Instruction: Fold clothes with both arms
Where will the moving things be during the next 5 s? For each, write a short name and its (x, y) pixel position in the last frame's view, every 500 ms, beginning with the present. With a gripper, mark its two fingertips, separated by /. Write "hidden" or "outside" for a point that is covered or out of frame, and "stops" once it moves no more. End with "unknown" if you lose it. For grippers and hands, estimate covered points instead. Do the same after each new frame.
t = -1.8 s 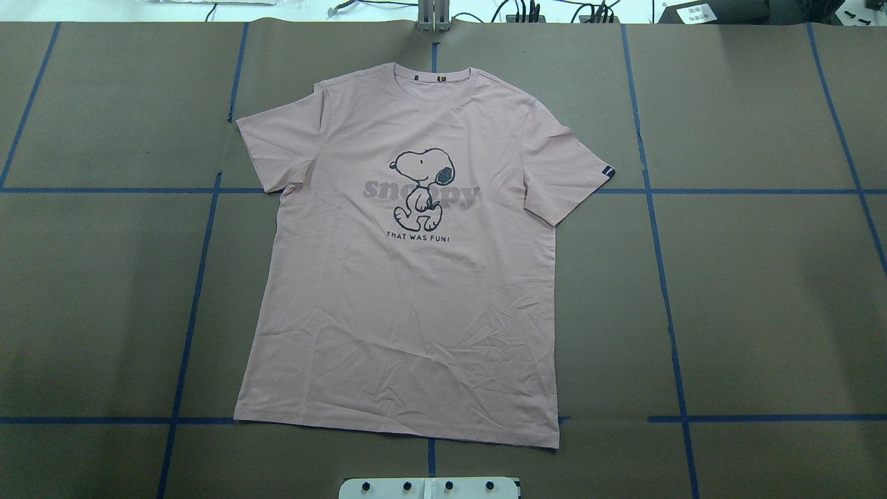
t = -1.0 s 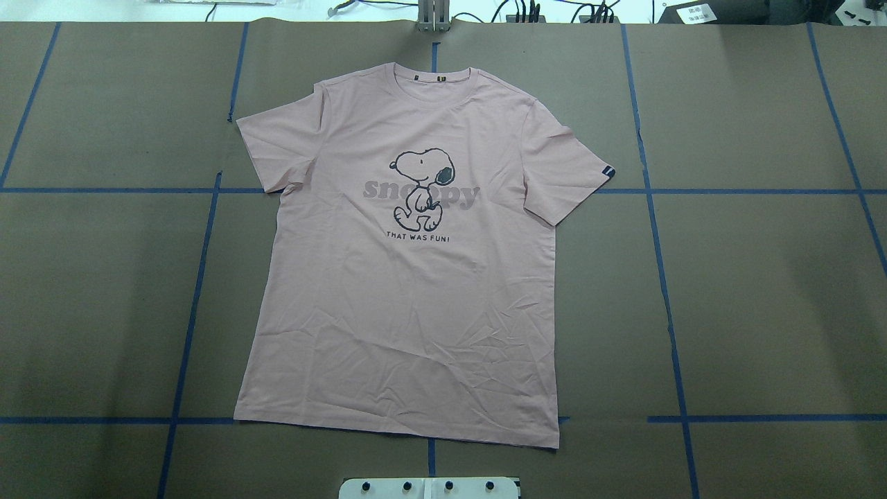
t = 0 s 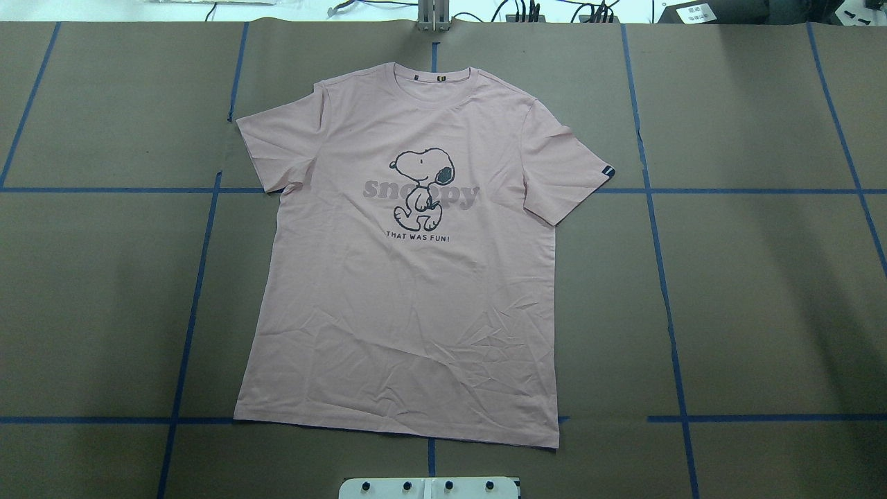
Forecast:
robot's left gripper: outside outside (65, 47)/(99, 77) (121, 67)/(158, 93) stops
robot's right gripper: outside (882, 93)/outside (734, 100)/(784, 97) (620, 124)/(663, 127) (594, 154)/(627, 158) (594, 166)/(620, 169) (599, 171)/(618, 172) (598, 165)/(599, 165) (569, 142)/(570, 143) (532, 132)/(533, 132) (514, 147)/(515, 148)

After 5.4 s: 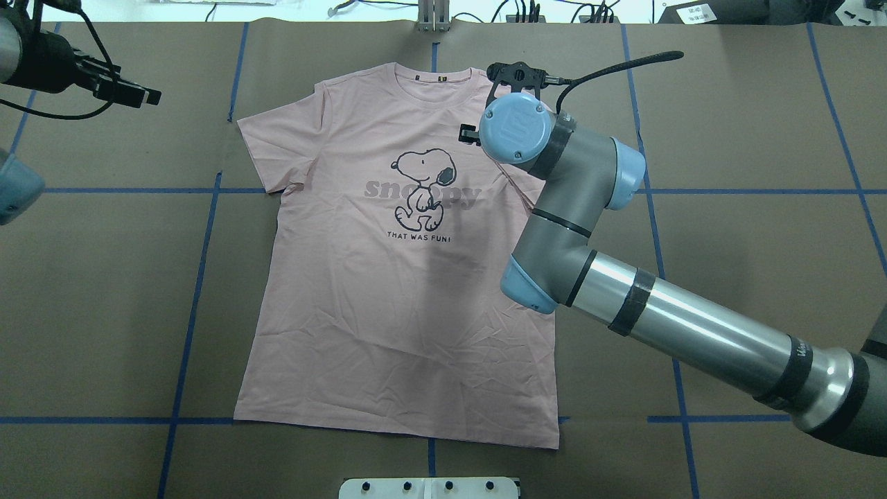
robot's left gripper: (123, 75)/(161, 99) (148, 86)/(182, 99) (210, 108)/(235, 110) (231, 110)/(253, 111) (237, 118)/(258, 119) (249, 123)/(252, 123) (256, 110)/(257, 110) (276, 105)/(276, 105) (335, 122)/(336, 122) (352, 118)/(356, 118) (328, 127)/(366, 130)
robot's right gripper: (485, 142)/(516, 147) (507, 114)/(558, 117) (598, 104)/(650, 102) (613, 107)/(666, 104) (616, 107)/(668, 104) (616, 106)/(669, 104) (616, 106)/(669, 104) (615, 106)/(668, 104) (614, 107)/(667, 105) (611, 110)/(663, 108) (586, 122)/(639, 122)

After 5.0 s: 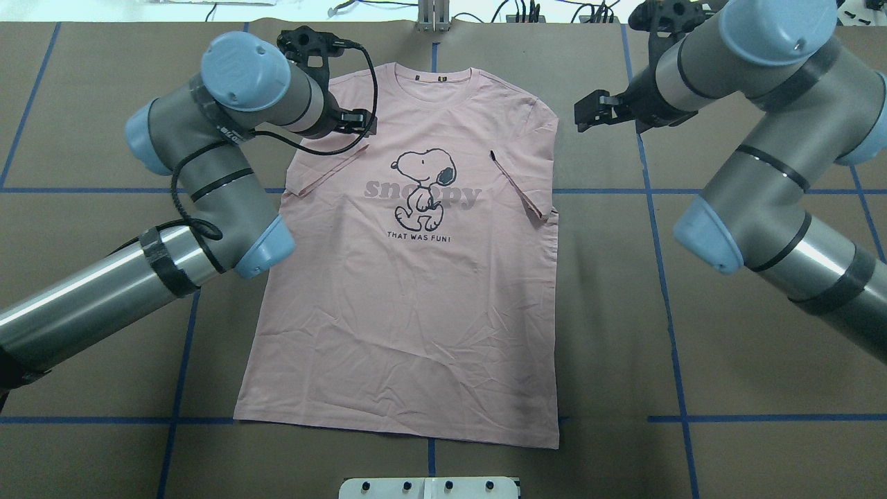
robot's left gripper: (324, 128)/(365, 132) (288, 172)/(338, 179) (248, 263)/(298, 269) (240, 352)/(276, 351) (230, 391)/(266, 390) (231, 406)/(260, 406) (233, 409)/(256, 409) (237, 413)/(254, 414) (238, 417)/(254, 417) (246, 417)/(247, 417) (247, 417)/(248, 417)
robot's right gripper: (580, 127)/(633, 128) (524, 236)/(579, 242) (519, 371)/(577, 381) (519, 408)/(575, 421) (519, 408)/(576, 422) (521, 411)/(578, 424) (521, 411)/(578, 424) (522, 411)/(579, 424) (523, 413)/(580, 426) (524, 415)/(579, 429) (536, 425)/(567, 440)

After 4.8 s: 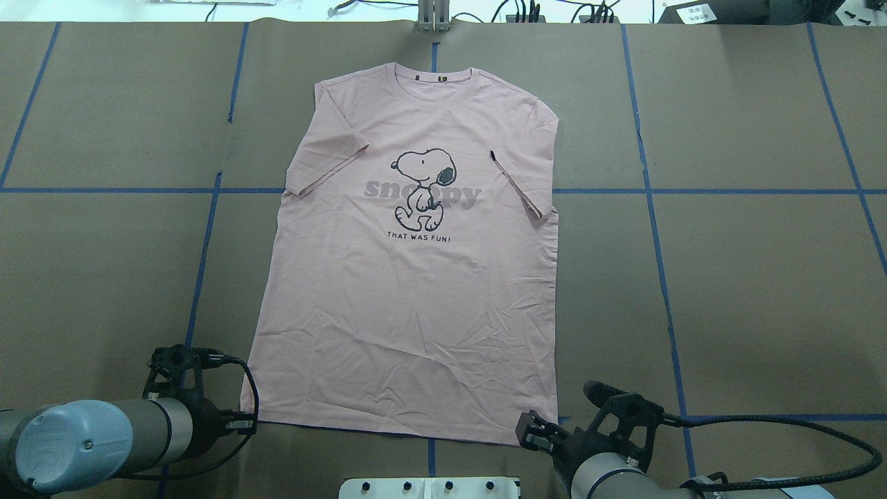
pink Snoopy T-shirt: (413, 261) (413, 261) (413, 261) (413, 261) (413, 261) (413, 261) (413, 261) (413, 261) (416, 266) (419, 299) (418, 334)
robot's left gripper: (247, 417)/(248, 417) (248, 417)/(249, 417) (249, 419)/(250, 419) (249, 421)/(250, 421) (250, 421)/(251, 421) (250, 421)/(251, 421) (250, 420)/(251, 420) (252, 421)/(252, 421) (255, 426)/(256, 426) (234, 458)/(235, 458) (217, 466)/(218, 466)
robot's right gripper: (530, 418)/(574, 434) (539, 431)/(569, 446) (541, 442)/(570, 455) (546, 443)/(568, 453) (547, 439)/(568, 450) (547, 440)/(564, 448) (550, 442)/(560, 446) (553, 441)/(558, 444) (561, 429)/(562, 429) (611, 438)/(612, 438) (637, 447)/(637, 447)

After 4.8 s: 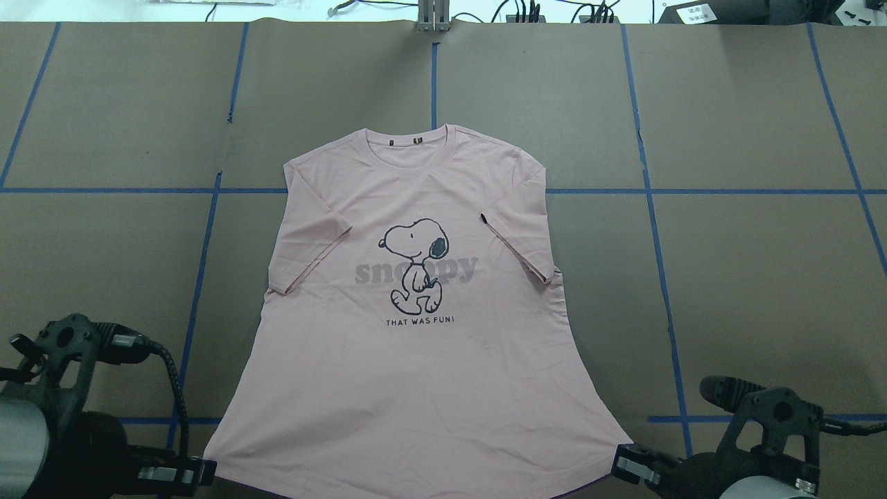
pink Snoopy T-shirt: (417, 333) (418, 336) (416, 304) (414, 268) (411, 244) (410, 238) stops
robot's left gripper: (212, 470)/(214, 470) (248, 413)/(249, 413) (258, 295)/(260, 295) (249, 215)/(250, 216) (259, 172)/(260, 172) (263, 156)/(273, 159) (236, 144)/(280, 158) (214, 180)/(262, 195) (239, 272)/(284, 279) (262, 309)/(290, 311) (266, 318)/(289, 320)
robot's right gripper: (635, 453)/(635, 453) (598, 409)/(598, 409) (542, 296)/(543, 296) (549, 222)/(549, 222) (545, 178)/(545, 178) (547, 151)/(555, 153) (534, 142)/(576, 148) (545, 147)/(594, 152) (541, 163)/(593, 167) stops

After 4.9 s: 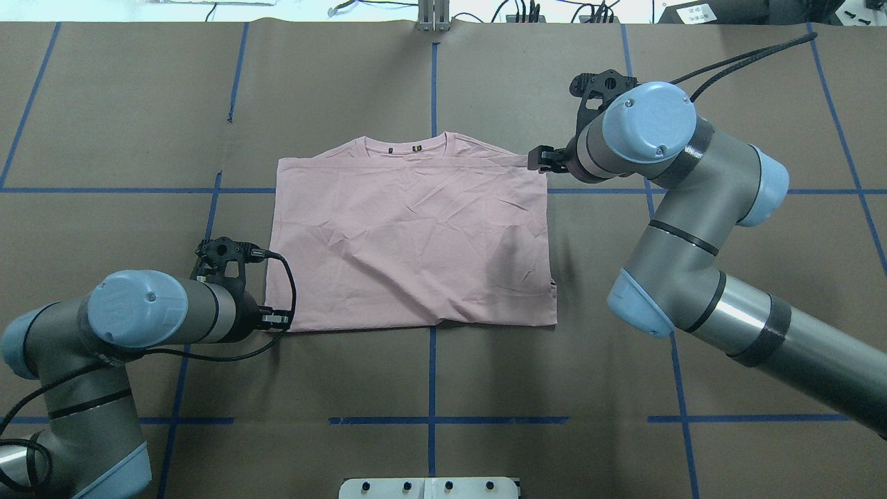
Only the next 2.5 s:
pink Snoopy T-shirt: (410, 237) (403, 232) (395, 227) (377, 205) (364, 184) (349, 171)
robot's left gripper: (264, 317)/(290, 319) (275, 318)/(276, 318) (245, 259)/(246, 259) (230, 149)/(231, 149) (240, 79)/(240, 79) (203, 73)/(215, 79)

